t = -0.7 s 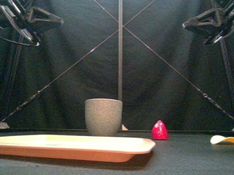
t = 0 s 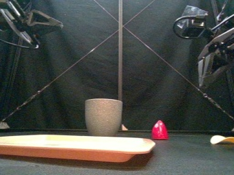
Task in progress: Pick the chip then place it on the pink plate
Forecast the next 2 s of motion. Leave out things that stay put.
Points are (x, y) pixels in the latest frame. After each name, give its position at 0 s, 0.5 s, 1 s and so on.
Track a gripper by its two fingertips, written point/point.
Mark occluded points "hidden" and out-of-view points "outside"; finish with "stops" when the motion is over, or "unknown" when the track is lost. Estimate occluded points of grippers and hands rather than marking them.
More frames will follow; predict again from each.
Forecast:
left gripper: (63, 27)/(62, 25) (62, 31)/(62, 30) (62, 36)/(61, 34) stops
right gripper: (201, 87)/(200, 86) (210, 88)/(209, 86) (218, 88)/(217, 87) (227, 120)/(215, 104) (233, 136)/(226, 121)

